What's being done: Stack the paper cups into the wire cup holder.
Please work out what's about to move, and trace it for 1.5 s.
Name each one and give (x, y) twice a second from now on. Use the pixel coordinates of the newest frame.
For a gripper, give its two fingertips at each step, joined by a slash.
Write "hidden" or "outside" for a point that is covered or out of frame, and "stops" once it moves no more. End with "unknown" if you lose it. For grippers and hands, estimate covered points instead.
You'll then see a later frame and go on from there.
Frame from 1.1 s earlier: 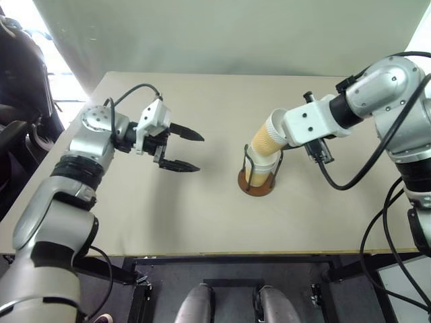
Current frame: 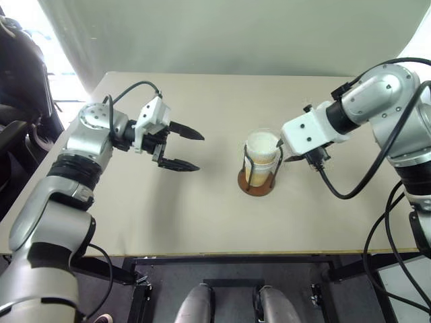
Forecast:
left gripper: (205, 139)/(200, 169) (203, 132)/(200, 160) (195, 98)/(203, 120) (180, 77)/(199, 94)
right gripper: (276, 147)/(284, 161) (272, 126)/(282, 158) (314, 97)/(296, 120) (334, 88)/(311, 102)

